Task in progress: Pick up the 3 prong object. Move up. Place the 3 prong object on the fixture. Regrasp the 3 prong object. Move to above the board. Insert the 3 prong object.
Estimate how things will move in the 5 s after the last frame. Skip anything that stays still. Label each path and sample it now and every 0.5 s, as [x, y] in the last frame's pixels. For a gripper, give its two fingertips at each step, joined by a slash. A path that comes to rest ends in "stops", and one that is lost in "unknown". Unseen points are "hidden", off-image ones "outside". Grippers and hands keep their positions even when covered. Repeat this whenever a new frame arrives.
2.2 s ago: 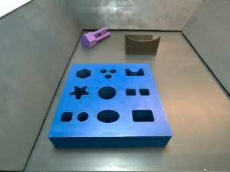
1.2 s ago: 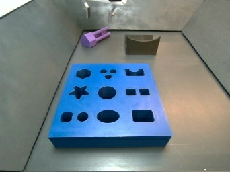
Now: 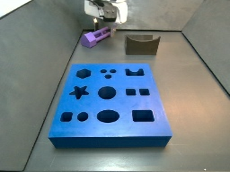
purple three-prong object: [95, 38] [95, 38] [96, 38] [97, 38] [96, 32] [95, 22] [95, 12] [98, 6] [104, 2] [125, 8] [141, 11]
gripper: [112, 36]/[98, 31] [113, 39]/[99, 34] [109, 37]/[103, 35] [110, 37]/[104, 35] [110, 33]/[104, 30] [111, 24]/[104, 22] [111, 11]/[104, 10] outside [120, 1]/[111, 1] [133, 5]/[122, 5] [143, 6]/[133, 7]

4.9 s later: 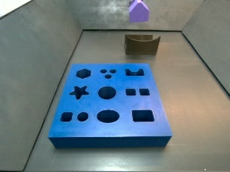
purple three-prong object: [139, 10] [147, 4] [149, 0] [148, 3] [147, 15] [146, 31] stops
gripper: [142, 6]/[131, 7] [149, 3]/[139, 4] [149, 2]/[139, 2] [148, 10]/[138, 10] [146, 30]/[137, 30] [145, 44]/[136, 44] [152, 43]/[132, 43] [155, 29]/[134, 29] [160, 15]/[137, 14] outside outside

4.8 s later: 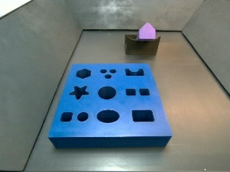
gripper: outside outside outside outside outside outside [162, 7]/[136, 6] [158, 26]/[134, 26] [155, 40]/[133, 40] [150, 41]/[140, 41] [154, 25]/[144, 25]

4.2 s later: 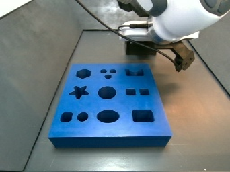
gripper: [155, 43]/[133, 43] [151, 35]/[141, 35] [157, 17]/[146, 18] outside outside outside outside outside outside outside outside

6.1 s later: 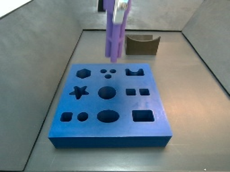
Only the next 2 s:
purple three-prong object: [116, 24] [113, 32] [110, 40] [109, 44] [111, 56]
gripper: [116, 22]/[106, 17] [113, 39]/[104, 33] [110, 43]/[102, 36] [104, 43]/[97, 37] [110, 57]/[103, 50]

